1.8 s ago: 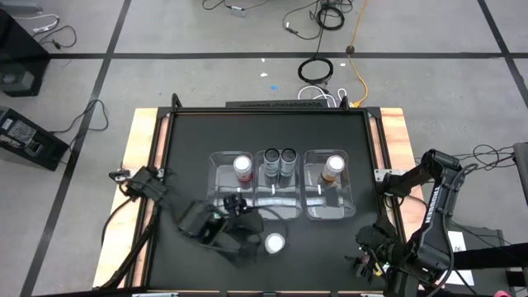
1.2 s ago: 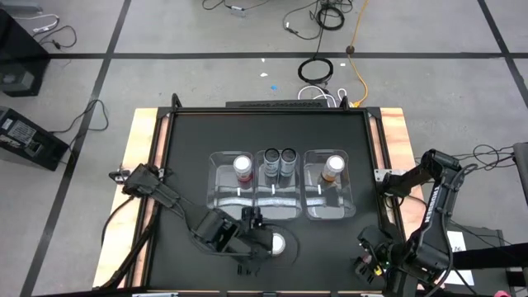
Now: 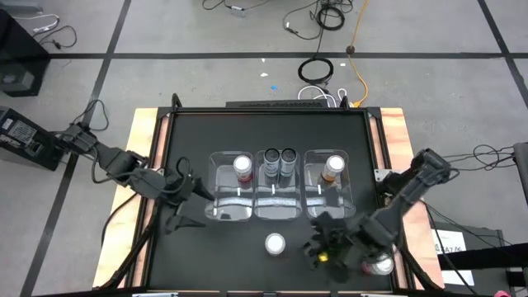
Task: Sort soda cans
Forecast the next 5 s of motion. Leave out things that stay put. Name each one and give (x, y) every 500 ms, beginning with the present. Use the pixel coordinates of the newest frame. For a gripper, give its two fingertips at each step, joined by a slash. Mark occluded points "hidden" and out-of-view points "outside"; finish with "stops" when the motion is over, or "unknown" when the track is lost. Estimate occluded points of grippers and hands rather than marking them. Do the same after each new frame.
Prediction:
robot's left gripper: (215, 202)/(205, 228) (208, 203)/(199, 228) (205, 202)/(196, 226) (202, 199)/(191, 223) (200, 198)/(190, 222) stops
robot's right gripper: (300, 250)/(313, 239) (275, 248)/(291, 236) (269, 250)/(286, 240) (265, 246)/(283, 237) (267, 248)/(284, 239) (268, 247)/(285, 238) (267, 247)/(283, 238) (266, 248)/(282, 236) (266, 248)/(284, 235) (267, 249)/(283, 236) (267, 251)/(281, 241)

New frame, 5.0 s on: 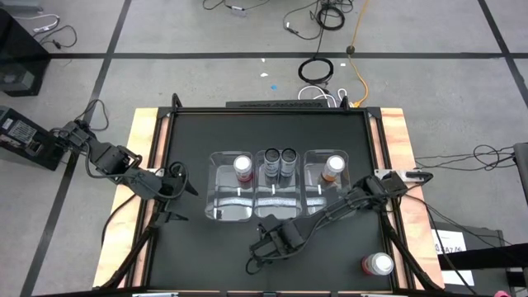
orange can with white top: hidden hidden (296, 204) (304, 191) (311, 178) (314, 172) stops
robot's right gripper: (267, 251)/(281, 241) (266, 248)/(280, 238) (294, 208)/(310, 200) (315, 191)/(331, 184) (309, 181)/(325, 176) (309, 173)/(324, 168) (305, 166)/(322, 162) (305, 167)/(322, 163) (305, 167)/(322, 162) (304, 162)/(322, 156) (314, 152)/(333, 146)

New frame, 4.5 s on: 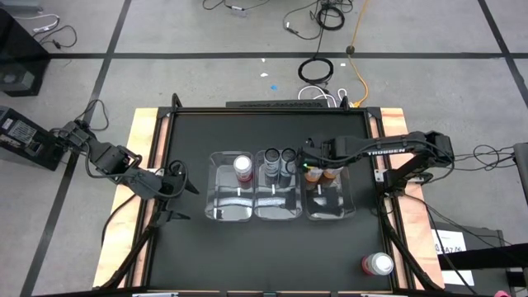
red can with silver top: (377, 264) (377, 264) hidden hidden hidden hidden (377, 264) (371, 262) (360, 260) (351, 257) hidden
robot's left gripper: (199, 195)/(190, 219) (198, 195)/(189, 220) (202, 182)/(197, 206) stops
robot's right gripper: (304, 162)/(322, 156) (314, 152)/(333, 146) (318, 183)/(337, 177) (331, 226)/(352, 223) (356, 251)/(373, 239) (379, 264)/(391, 245) (381, 272)/(389, 252) (382, 274)/(389, 255) (380, 272)/(387, 257) (350, 265)/(357, 250) (305, 256)/(310, 239)

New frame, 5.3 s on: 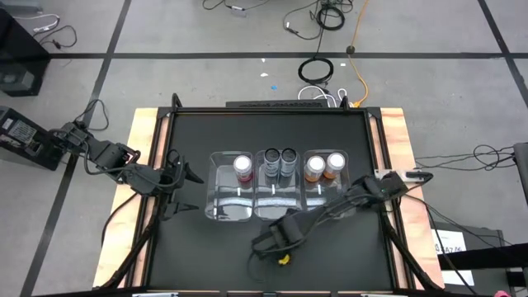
robot's left gripper: (204, 184)/(199, 209) (203, 184)/(198, 209) (203, 184)/(198, 209) (204, 184)/(198, 209) (204, 184)/(198, 209) (204, 184)/(198, 209) (204, 184)/(198, 209) (205, 184)/(201, 209) (215, 187)/(209, 212) (227, 201)/(225, 224) (243, 212)/(243, 235)
robot's right gripper: (287, 253)/(291, 236) (280, 254)/(286, 238) (278, 255)/(286, 238) (278, 256)/(286, 238) (277, 257)/(286, 239) (276, 259)/(287, 237) (278, 254)/(289, 232) (293, 266)/(299, 239) (300, 278)/(308, 250) (304, 276)/(317, 252) (316, 271)/(329, 250)

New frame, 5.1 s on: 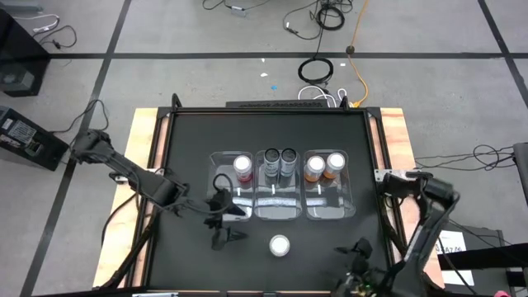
robot's left gripper: (246, 215)/(247, 237) (264, 223)/(266, 245) (281, 229)/(285, 254) (276, 237)/(287, 258) (270, 236)/(283, 255) (268, 234)/(281, 253) (275, 234)/(287, 253) (292, 228)/(302, 249) (302, 238)/(313, 259) (320, 238)/(329, 258) (327, 234)/(335, 254)
robot's right gripper: (322, 271)/(334, 249) (341, 265)/(349, 242) (345, 268)/(352, 245) (349, 275)/(355, 251) stops

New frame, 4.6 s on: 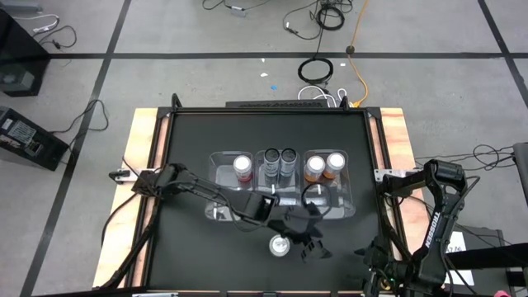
robot's left gripper: (322, 237)/(331, 257) (327, 234)/(335, 254) (329, 225)/(339, 245) (320, 230)/(330, 249) (282, 227)/(294, 249) (272, 230)/(287, 249) (271, 237)/(287, 255) (270, 239)/(286, 257) (270, 238)/(286, 255) (271, 236)/(287, 252) (272, 238)/(285, 251)

